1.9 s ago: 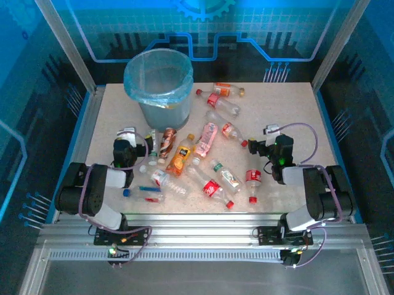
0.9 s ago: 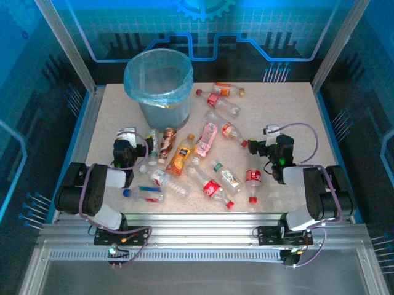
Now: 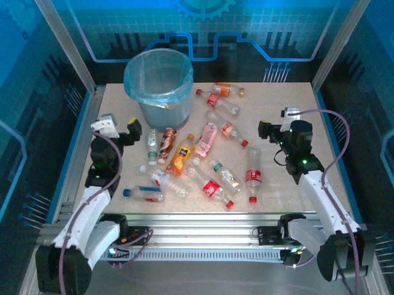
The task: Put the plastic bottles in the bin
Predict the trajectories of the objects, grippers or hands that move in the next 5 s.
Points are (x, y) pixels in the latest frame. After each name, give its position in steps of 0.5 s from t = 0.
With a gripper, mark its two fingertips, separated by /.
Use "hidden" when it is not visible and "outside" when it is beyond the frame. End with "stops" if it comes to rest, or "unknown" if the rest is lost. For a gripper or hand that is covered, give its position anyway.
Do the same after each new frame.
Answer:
clear cola bottle with red label: (254, 175) (254, 175) (254, 175) (254, 175) (257, 163) (250, 148) (232, 145) (222, 142) (184, 87) (151, 57) (155, 65)
left gripper: (135, 120)/(131, 119) (187, 142)/(183, 135) (198, 144)/(190, 136) (206, 144)/(194, 135) (209, 134)/(196, 124) (224, 129)/(207, 114) (231, 137)/(216, 119) (226, 137)/(217, 124) (187, 78)/(173, 71) (153, 43)/(140, 42) (158, 51)/(145, 48)
right gripper: (260, 123)/(265, 121) (251, 145)/(262, 140) (246, 154)/(261, 151) (243, 163)/(261, 160) (249, 154)/(264, 151) (244, 145)/(257, 138) (228, 149)/(240, 136) (214, 151)/(229, 132) (207, 112)/(226, 92) (193, 92)/(210, 80) (188, 97)/(203, 87)

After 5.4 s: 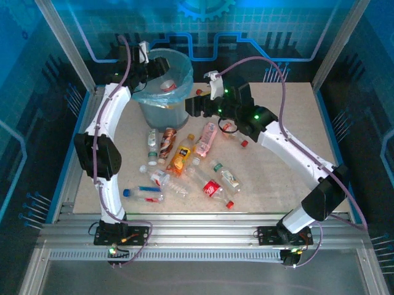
clear cola bottle with red label: (165, 78) (163, 85) (159, 86) stops
clear bottle with red and yellow label: (225, 127) (225, 127) (225, 127) (225, 127) (225, 127) (225, 127) (226, 127) (227, 127) (236, 122) (246, 117) (232, 114)
left gripper: (168, 63)/(155, 58) (171, 63)/(155, 58) (169, 61)/(153, 56) (178, 92)/(164, 85) (189, 126)/(177, 117) (199, 160)/(190, 148) (198, 159)/(188, 147) (198, 156)/(186, 144) (203, 138)/(188, 127) (208, 120)/(189, 110) (209, 114)/(191, 105)
right gripper: (186, 104)/(201, 95) (187, 108)/(203, 98) (192, 108)/(208, 98) (201, 116)/(216, 106) (211, 124)/(224, 114) (220, 133)/(232, 122) (221, 133)/(232, 124) (223, 133)/(233, 124) (232, 128)/(243, 120) (241, 124)/(252, 116) (230, 125)/(242, 115)

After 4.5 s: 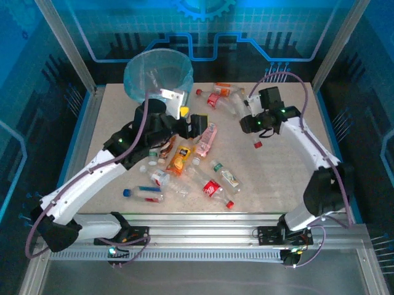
clear bottle with red and yellow label: (246, 117) (232, 114) (219, 110) (209, 111) (208, 113) (194, 101) (181, 89) (173, 80) (164, 71) (167, 80) (167, 85)
left gripper: (208, 120)/(189, 110) (209, 114)/(191, 105) (210, 108)/(194, 100) (211, 103)/(195, 96) (209, 103)/(197, 95) (193, 91)/(182, 84) (181, 78)/(170, 73) (174, 70)/(162, 64) (168, 61)/(155, 56) (176, 71)/(163, 62) (180, 69)/(165, 61)
right gripper: (241, 124)/(252, 116) (230, 125)/(242, 115) (219, 126)/(231, 114) (211, 128)/(223, 115) (210, 130)/(222, 115) (206, 121)/(219, 100) (197, 112)/(212, 90) (188, 105)/(203, 86) (178, 98)/(193, 83) stops

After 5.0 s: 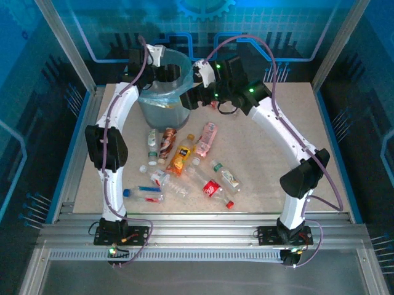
clear cola bottle with red label: (209, 186) (209, 186) (209, 186) (209, 186) (209, 186) (208, 186) (211, 178) (209, 155) (201, 144) (188, 115) (176, 88)
left gripper: (180, 69)/(165, 61) (177, 63)/(162, 54) (177, 91)/(161, 83) (176, 120)/(160, 112) (175, 147)/(159, 139) (174, 148)/(158, 140) (176, 141)/(158, 133) (189, 133)/(171, 126) (196, 128)/(182, 121) (186, 101)/(173, 95) (174, 74)/(162, 69)
right gripper: (180, 98)/(195, 84) (183, 102)/(198, 88) (188, 133)/(202, 120) (193, 164)/(207, 151) (197, 193)/(211, 181) (197, 193)/(210, 182) (201, 184)/(212, 173) (203, 165)/(213, 151) (197, 155)/(209, 141) (190, 138)/(207, 124) (185, 118)/(204, 105)

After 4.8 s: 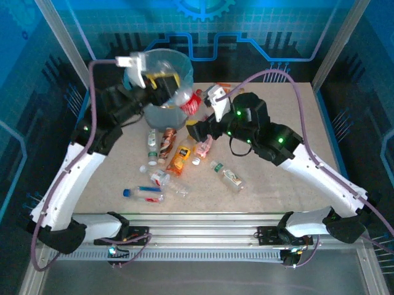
clear cola bottle with red label: (180, 93) (166, 77) (152, 63) (155, 78) (158, 85) stops
left gripper: (178, 79)/(165, 74) (167, 62)/(154, 58) (158, 47)/(145, 45) (166, 68)/(152, 61) (171, 75)/(157, 67) (165, 73)/(148, 66) (158, 87)/(138, 82) (160, 130)/(142, 122) (157, 146)/(142, 138) (155, 146)/(139, 138) (153, 142)/(137, 135)
right gripper: (187, 125)/(206, 111) (181, 106)/(200, 92) (175, 88)/(194, 74) (173, 93)/(190, 80) (172, 95)/(190, 82) (180, 105)/(195, 93) (192, 129)/(205, 117) (186, 173)/(196, 159) (176, 197)/(185, 182) (175, 198)/(184, 183) (178, 196)/(186, 183)

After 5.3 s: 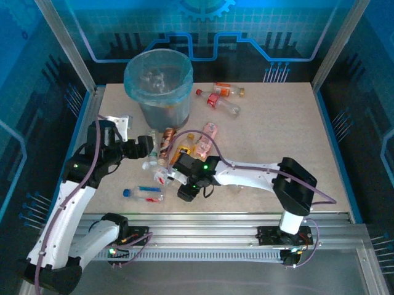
clear water bottle with white cap: (168, 179) (174, 162) (177, 143) (176, 143) (174, 143) (163, 98) (151, 59) (153, 67) (157, 81) (158, 87) (158, 88)
left gripper: (152, 141)/(135, 135) (146, 127)/(126, 128) (159, 117)/(142, 117) (159, 118)/(146, 117) (158, 117)/(148, 117) (145, 75)/(133, 72) (140, 36)/(126, 35) (150, 53)/(138, 50) (161, 76)/(150, 69) (162, 80)/(148, 72) (163, 76)/(148, 68)
right gripper: (180, 195)/(187, 183) (188, 183)/(196, 170) (191, 168)/(202, 154) (190, 168)/(202, 154) (188, 169)/(199, 150) (184, 139)/(201, 120) (182, 114)/(200, 96) (179, 113)/(196, 94) (176, 114)/(192, 96) stops

